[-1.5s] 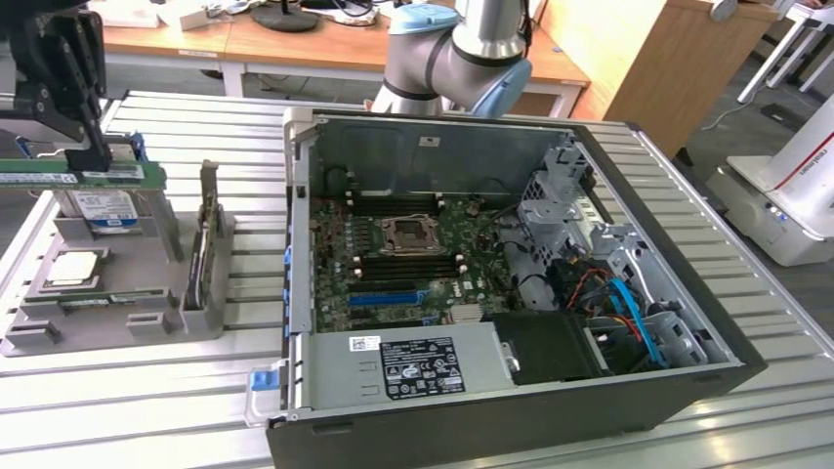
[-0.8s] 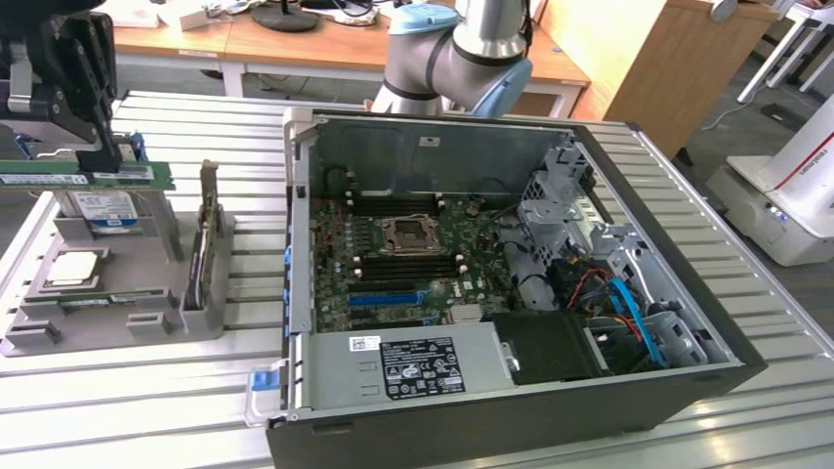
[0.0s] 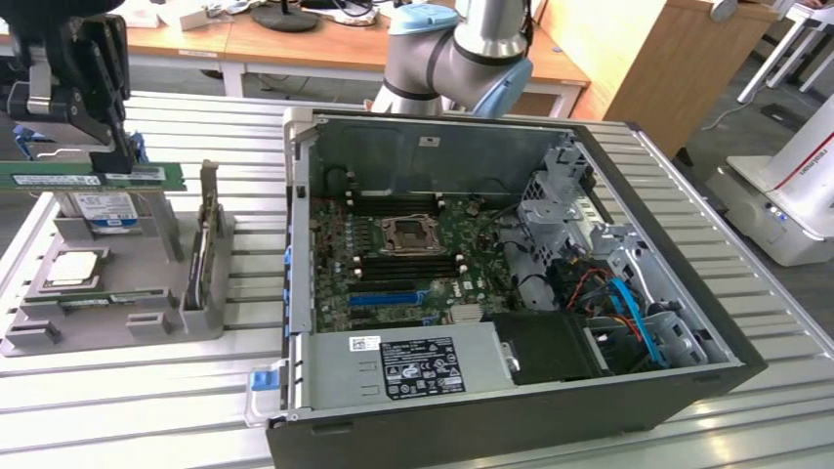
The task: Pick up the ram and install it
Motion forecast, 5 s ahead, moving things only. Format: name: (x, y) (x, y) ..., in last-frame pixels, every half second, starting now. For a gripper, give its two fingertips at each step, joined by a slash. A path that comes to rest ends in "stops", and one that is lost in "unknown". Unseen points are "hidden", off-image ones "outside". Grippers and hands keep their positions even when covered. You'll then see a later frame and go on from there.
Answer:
green RAM stick: (82, 176) (92, 177) (102, 177) (111, 178) (121, 179) (133, 180) (147, 181) (161, 181) (171, 182) (181, 182) (192, 183)
black robot gripper: (112, 173)/(116, 167) (123, 174)/(126, 167) (133, 175)/(136, 168) (143, 175)/(146, 169) (154, 176)/(156, 169) (167, 177)/(169, 170) (181, 178)/(183, 171) (193, 179)/(196, 172) (204, 180)/(206, 173) (212, 180)/(215, 173) (224, 181)/(226, 174)

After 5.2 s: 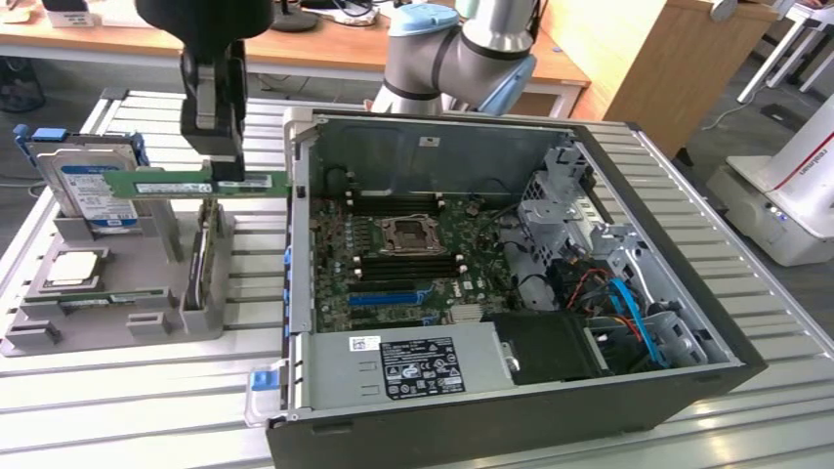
green RAM stick: (197, 184) (208, 185) (220, 187) (234, 188) (248, 189) (262, 191) (275, 192) (286, 193) (297, 194) (307, 195) (317, 196)
black robot gripper: (228, 181)/(231, 175) (241, 182)/(243, 175) (254, 183)/(255, 176) (267, 184)/(268, 178) (281, 185)/(282, 179) (295, 187)/(296, 180) (308, 188)/(309, 182) (319, 190)/(320, 183) (329, 191)/(331, 184) (340, 192)/(341, 186) (350, 193)/(350, 187)

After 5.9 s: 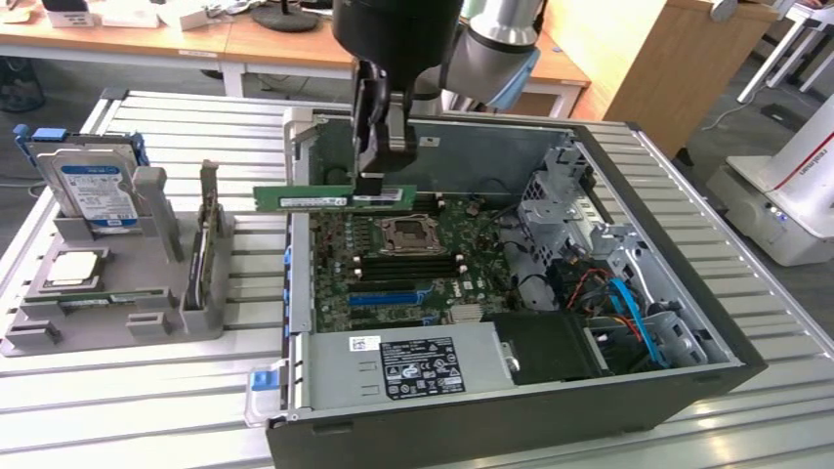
green RAM stick: (335, 198) (344, 199) (354, 201) (364, 202) (373, 202) (384, 203) (393, 204) (402, 204) (412, 205) (421, 206) (431, 207)
black robot gripper: (367, 195)/(367, 189) (376, 196)/(376, 190) (387, 198)/(387, 191) (397, 199)/(397, 193) (405, 199)/(405, 193) (416, 200)/(416, 193) (426, 201)/(426, 194) (436, 201)/(435, 194) (445, 201)/(443, 195) (453, 202)/(452, 195) (464, 203)/(462, 196)

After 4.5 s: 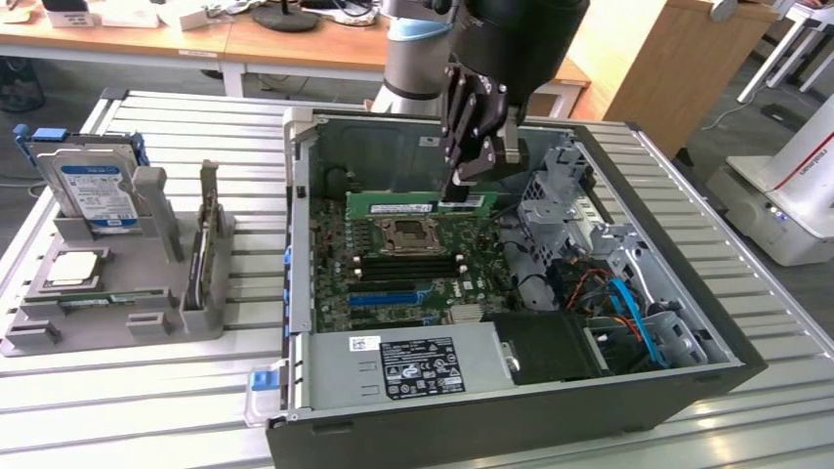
green RAM stick: (421, 206) (431, 207) (440, 207) (443, 207) (443, 206) (442, 202) (440, 197) (439, 190) (437, 183) (435, 176) (433, 169)
black robot gripper: (453, 202)/(452, 195) (464, 203)/(462, 196) (472, 203)/(471, 197) (476, 203)/(474, 197) (476, 202)/(474, 196) (474, 199)/(473, 192) (472, 193)/(470, 186) (469, 186)/(468, 180) (466, 179)/(465, 173) (464, 172)/(463, 167) (461, 165)/(460, 160)

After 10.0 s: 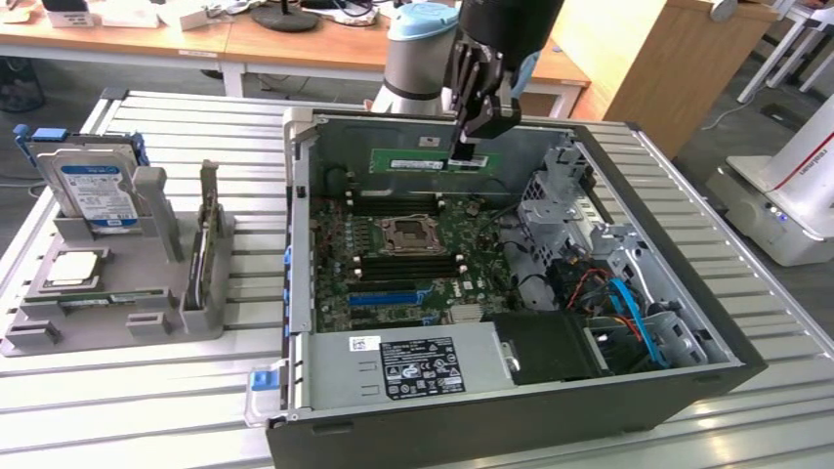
green RAM stick: (434, 163) (433, 165) (432, 169) (431, 173) (430, 176) (430, 178) (432, 179) stops
black robot gripper: (461, 160)/(460, 155) (461, 164)/(459, 158) (460, 167)/(458, 162) (458, 171)/(457, 166) (457, 174)/(456, 168) (456, 175)/(455, 170) (459, 176)/(458, 171) stops

